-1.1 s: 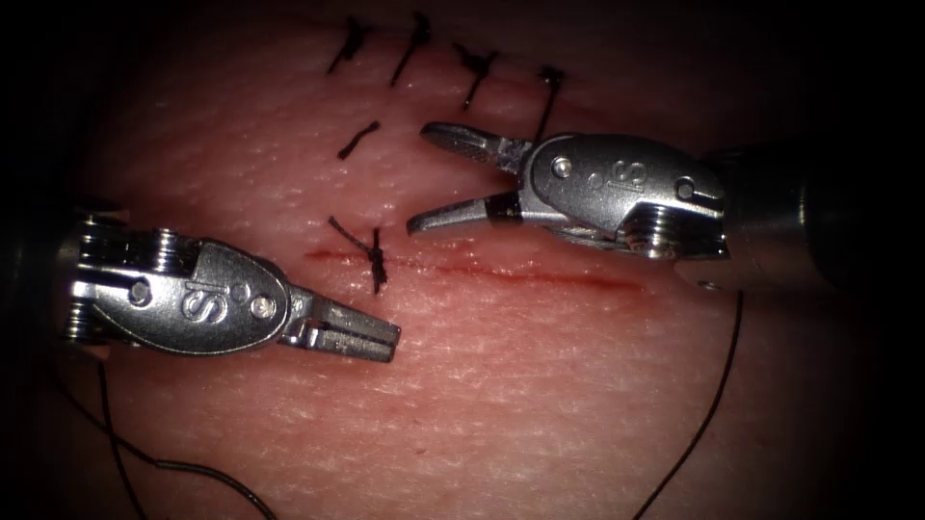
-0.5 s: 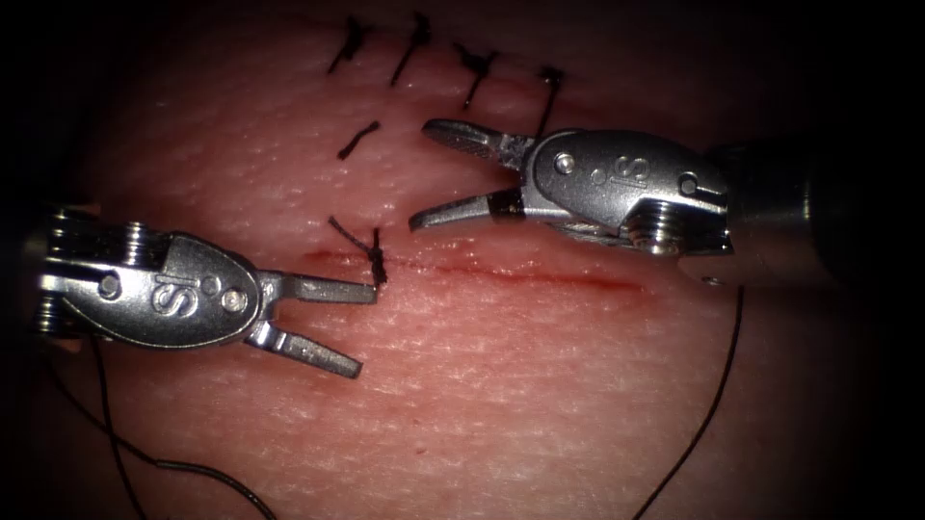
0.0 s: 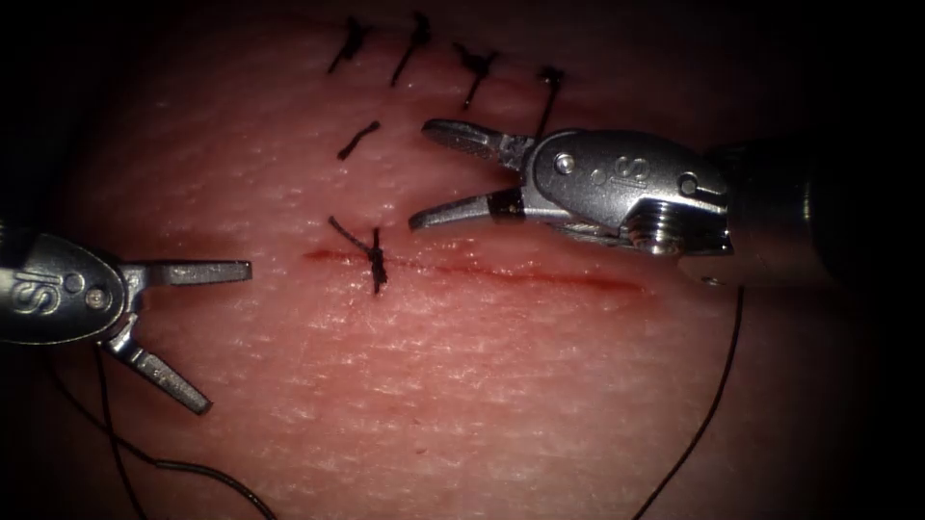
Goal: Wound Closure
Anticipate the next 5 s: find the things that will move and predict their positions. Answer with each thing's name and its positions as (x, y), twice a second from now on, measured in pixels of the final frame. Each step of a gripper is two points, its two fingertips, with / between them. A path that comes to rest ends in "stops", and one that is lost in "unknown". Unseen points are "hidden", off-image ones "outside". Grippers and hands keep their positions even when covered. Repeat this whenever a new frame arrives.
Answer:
curved metal suture needle: (225, 485) (225, 485) (226, 486) (228, 489) (228, 489) (228, 489) (228, 488) (295, 433) (387, 315) (367, 304) (368, 296)
black suture thread: (123, 445) (117, 436) (113, 430) (113, 430) (112, 428) (111, 425) (110, 422) (210, 419) (296, 368) (286, 370) (289, 376)
left gripper: (252, 270)/(207, 407) (218, 378)/(179, 478) (216, 447)/(179, 518) (261, 456)/(221, 518) (277, 465)/(244, 514) (275, 474)/(254, 505) (272, 482)/(264, 495) (324, 371)/(309, 389) (434, 250)/(426, 260) (422, 259)/(417, 266) (426, 255)/(422, 263)
right gripper: (423, 129)/(409, 222) (423, 129)/(410, 222) (423, 129)/(409, 223) (420, 130)/(407, 226) (419, 130)/(405, 227) (418, 130)/(404, 227) (418, 130)/(403, 227) (410, 134)/(395, 230) (438, 97)/(406, 189) (462, 81)/(419, 156) (423, 113)/(372, 173)

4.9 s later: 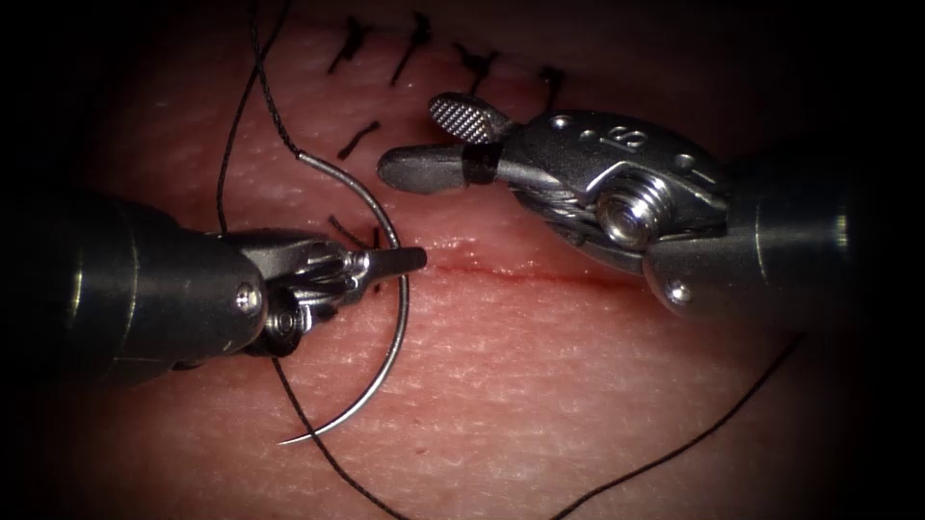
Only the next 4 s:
curved metal suture needle: (369, 296) (367, 293) (373, 290) (396, 271) (423, 249) (460, 227) (522, 211) (534, 211) (535, 214)
black suture thread: (289, 376) (291, 378) (291, 376) (299, 364) (310, 351) (321, 334) (335, 309) (340, 303) (340, 303)
left gripper: (426, 256)/(422, 263) (425, 254)/(422, 261) (432, 248)/(429, 255) (424, 246)/(420, 253) (413, 244)/(408, 251) (395, 239)/(389, 247) (363, 228)/(360, 242) (369, 233)/(365, 272) (345, 209)/(340, 321)
right gripper: (431, 107)/(379, 168) (390, 139)/(347, 194) (359, 151)/(329, 195) (367, 140)/(344, 178) (386, 124)/(368, 156) (414, 107)/(402, 134) (471, 90)/(463, 114) (483, 88)/(474, 116) (486, 88)/(476, 117)

